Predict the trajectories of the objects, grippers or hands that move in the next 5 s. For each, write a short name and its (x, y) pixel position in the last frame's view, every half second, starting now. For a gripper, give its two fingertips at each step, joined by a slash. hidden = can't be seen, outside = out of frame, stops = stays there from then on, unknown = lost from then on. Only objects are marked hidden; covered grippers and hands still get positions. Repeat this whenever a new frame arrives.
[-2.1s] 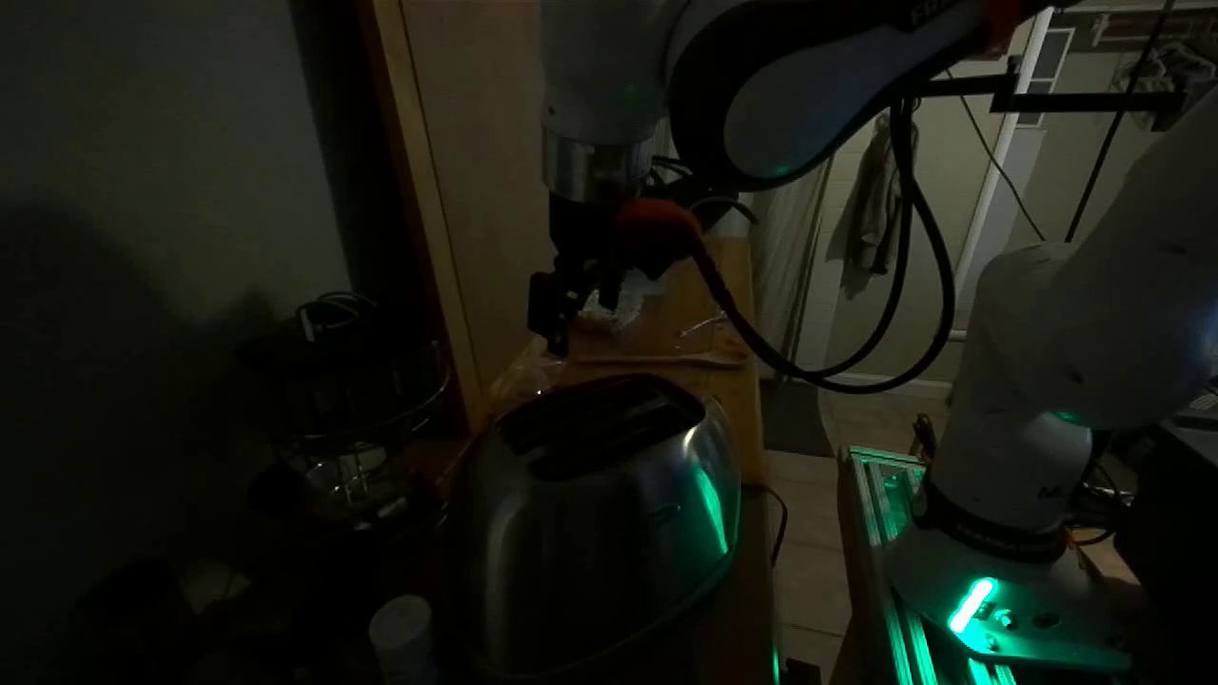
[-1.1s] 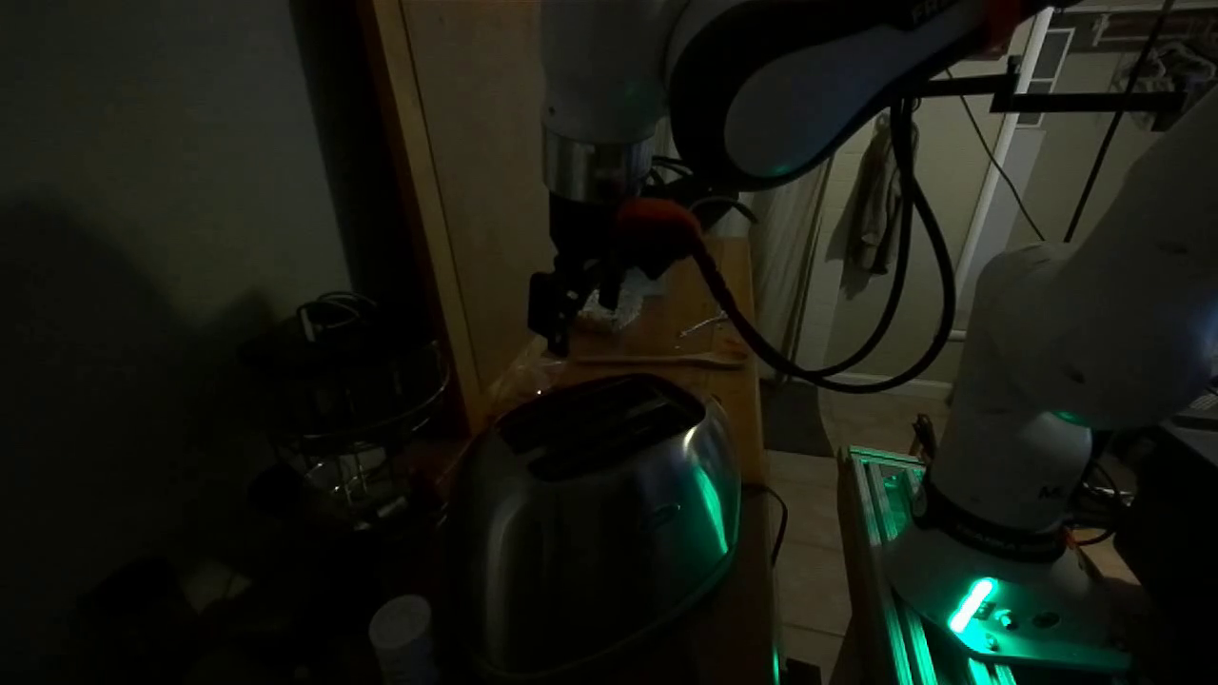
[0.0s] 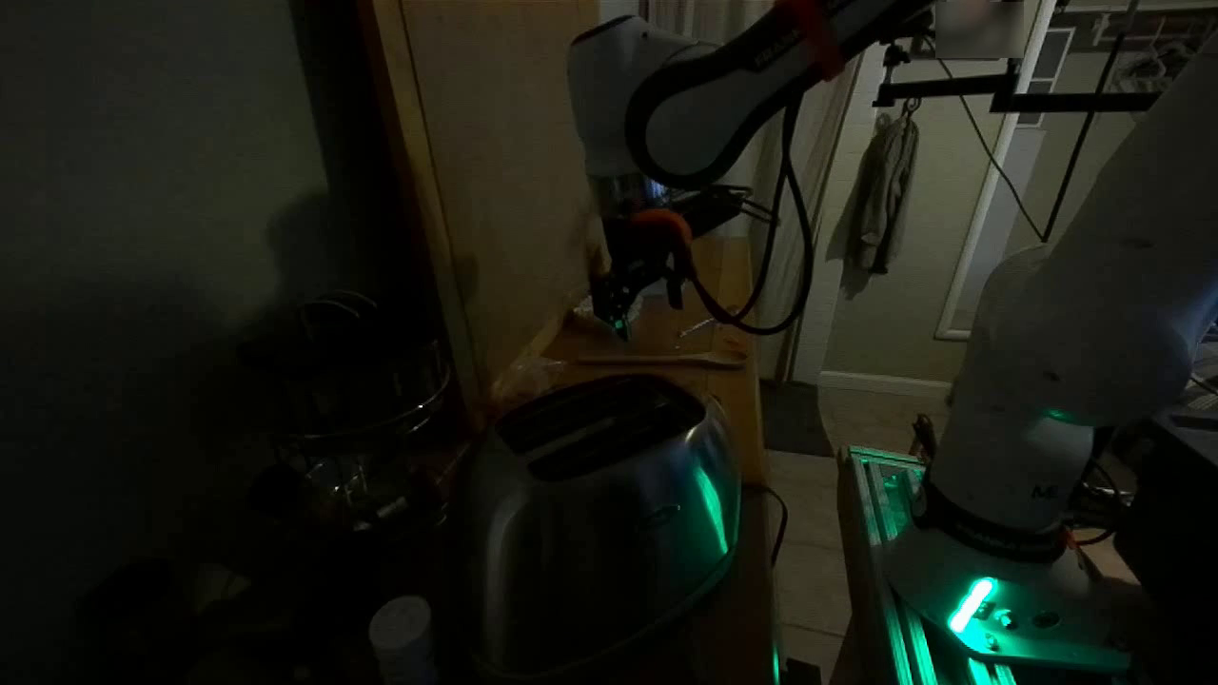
gripper: (673, 305)/(626, 334) (674, 313)/(628, 342) (675, 313)/(629, 342) (662, 324)/(619, 342) (664, 337)/(628, 356) (684, 335)/(649, 353) (695, 351)/(663, 371) (688, 362)/(665, 379) (674, 369)/(653, 383) (658, 371)/(641, 382) (652, 369)/(640, 377)

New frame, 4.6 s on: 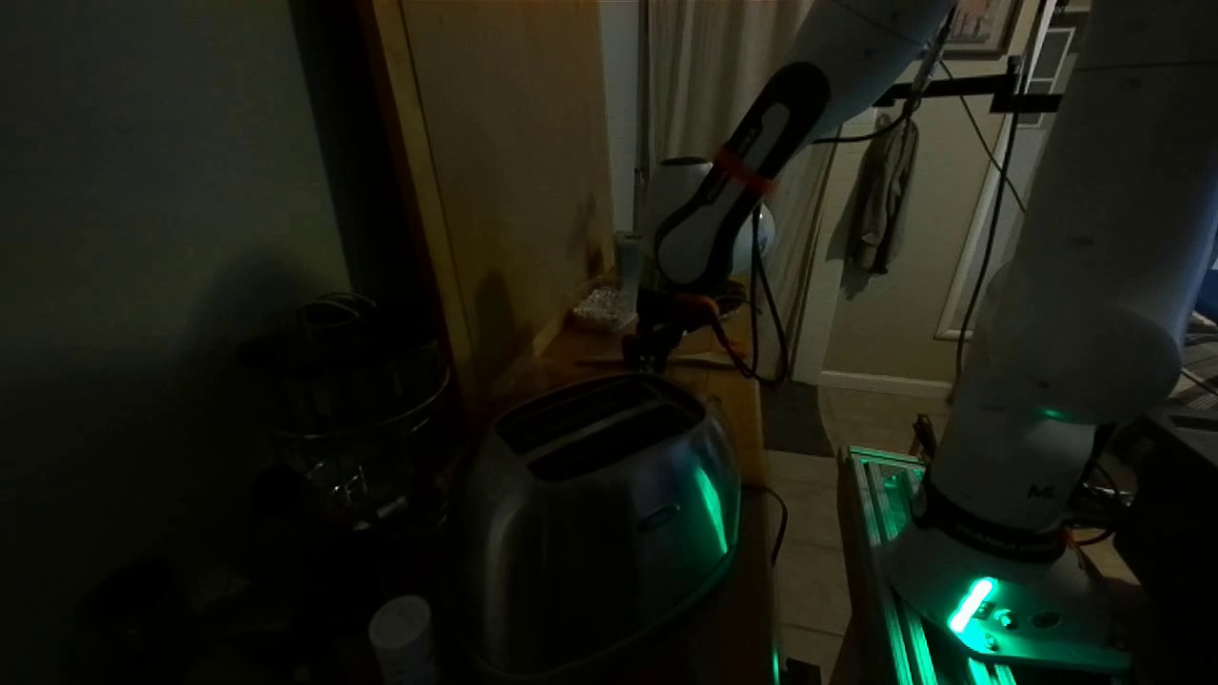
small tan piece: (664, 373) (664, 373) (664, 373) (664, 373) (664, 373) (667, 372) (673, 371) (688, 357) (703, 348) (712, 352) (718, 354)
gripper: (657, 370)/(639, 382) (655, 368)/(639, 378) (672, 366)/(644, 384) (660, 372)/(647, 380) (669, 371)/(651, 382) (661, 377)/(659, 378) (663, 374)/(662, 375) (684, 350)/(682, 352) (703, 340)/(700, 341) (713, 341)/(709, 343) (719, 346)/(714, 349)

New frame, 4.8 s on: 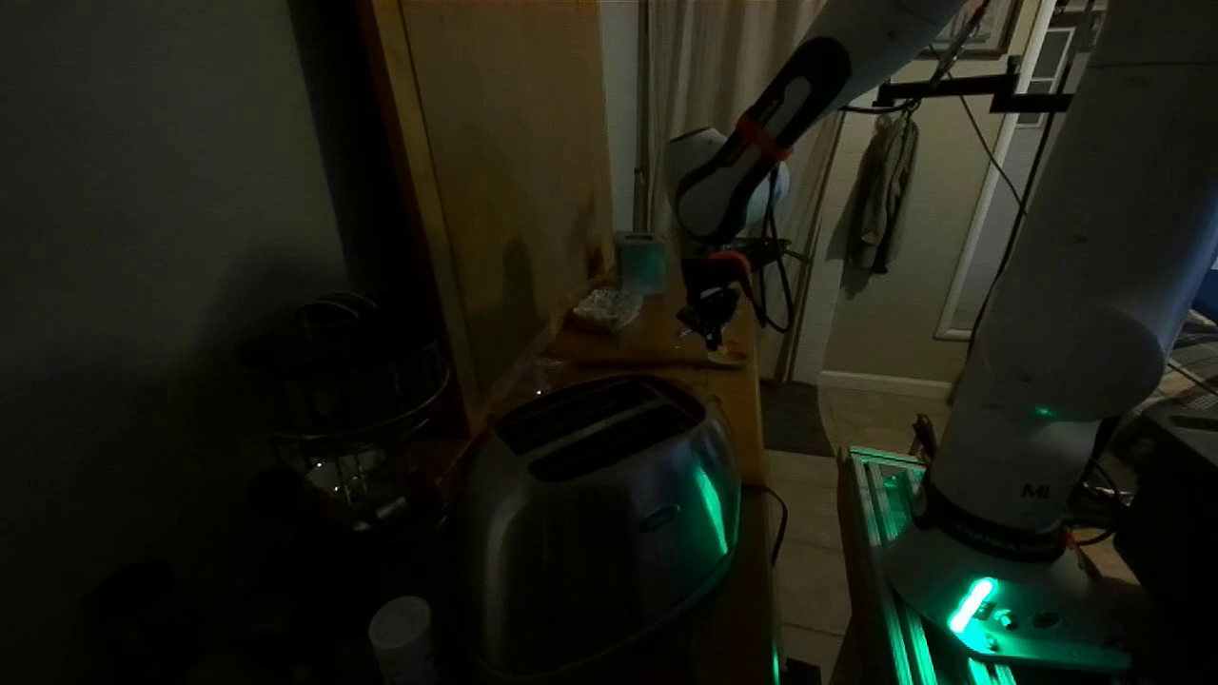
gripper: (716, 344)/(713, 346) (724, 346)/(714, 351) (724, 345)/(708, 353) (726, 337)/(692, 355) (724, 341)/(685, 357) (715, 349)/(673, 360) (705, 348)/(663, 355) (703, 350)/(660, 356) (700, 348)/(657, 353) (699, 346)/(656, 351) (703, 353)/(660, 360)

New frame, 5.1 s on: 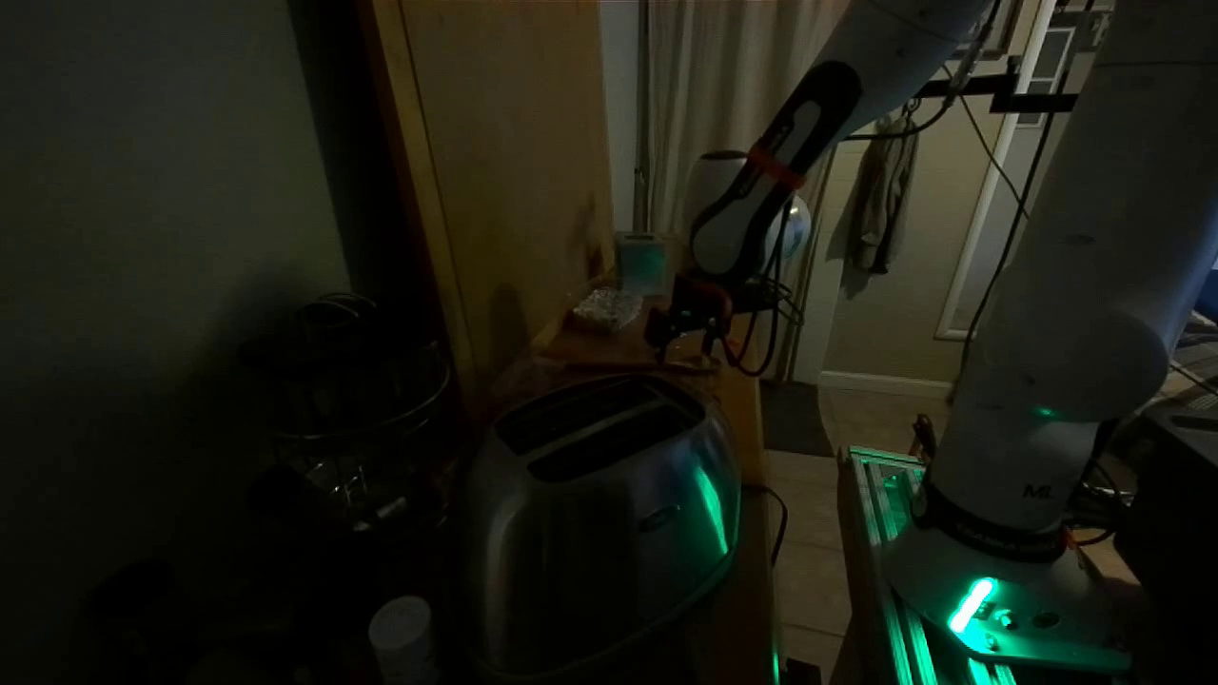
gripper: (703, 352)/(660, 360) (703, 355)/(661, 365) (700, 349)/(660, 360) (702, 352)/(663, 366) (703, 353)/(665, 370) (700, 351)/(666, 372) (700, 349)/(669, 374) (698, 347)/(669, 373) (692, 344)/(666, 372) (670, 351)/(647, 379) (665, 351)/(643, 379)

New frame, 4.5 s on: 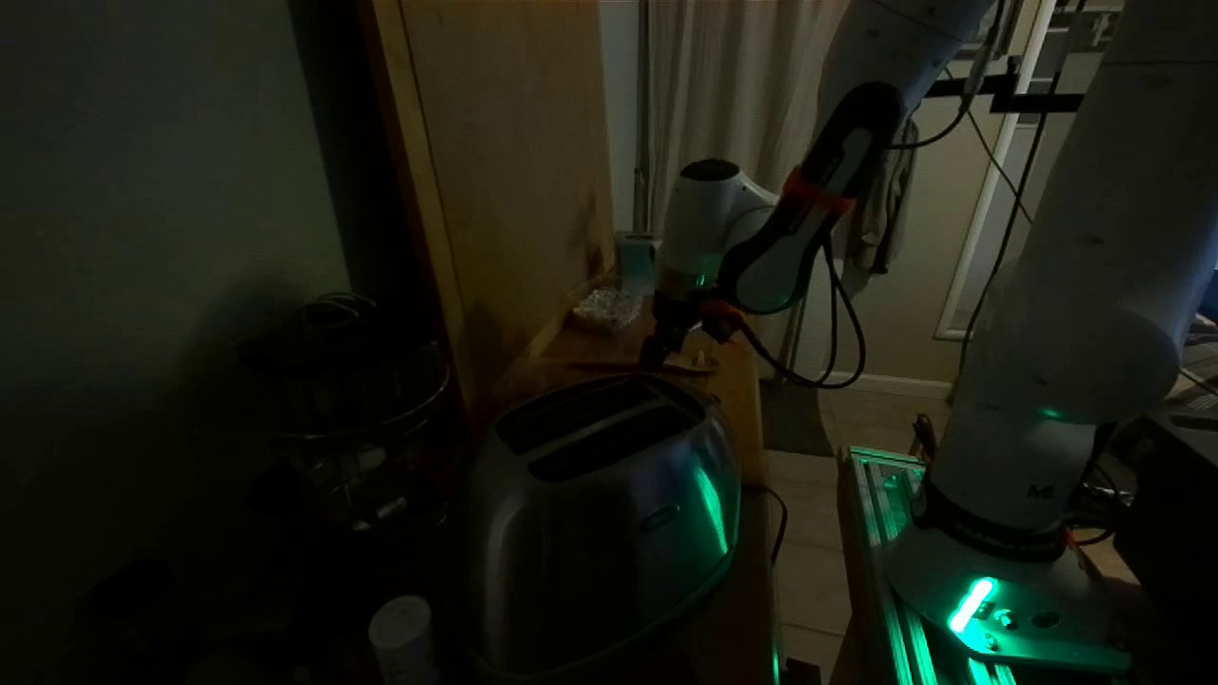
gripper: (671, 351)/(649, 379) (665, 351)/(643, 379) (657, 346)/(640, 378) (642, 340)/(630, 370) (627, 346)/(617, 375) (617, 353)/(609, 374) (615, 354)/(608, 372) (612, 361)/(610, 366) (612, 360)/(610, 364) (609, 351)/(607, 356) (617, 348)/(617, 353)

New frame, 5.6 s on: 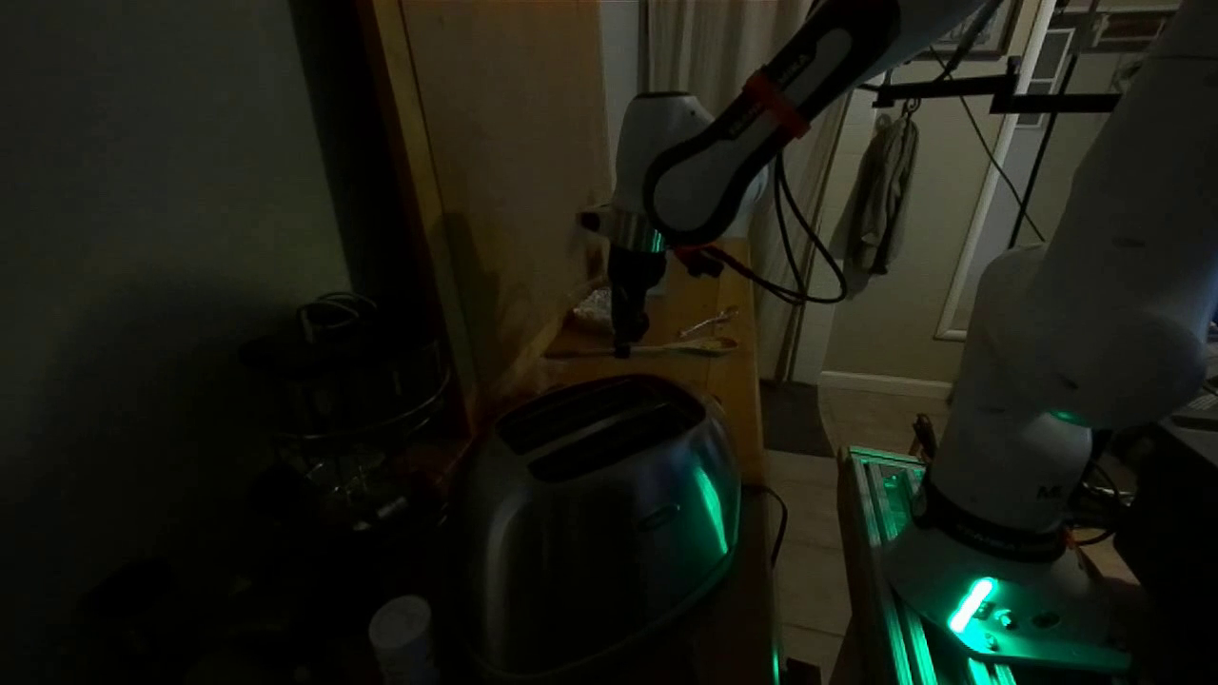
wooden spoon: (641, 348) (638, 350) (620, 352) (591, 349) (563, 346) (550, 347) (539, 347) (532, 345) (525, 342) (521, 338) (520, 333)
small tan piece: (718, 342) (718, 343) (705, 347) (672, 351) (641, 355) (625, 363) (610, 369) (598, 370) (587, 371) (578, 371) (573, 371)
gripper: (619, 350)/(621, 355) (618, 352)/(620, 357) (599, 353)/(602, 358) (573, 352)/(577, 357) (551, 346)/(555, 351) (541, 348)/(545, 353) (531, 346)/(535, 351) (522, 342)/(526, 347) stops

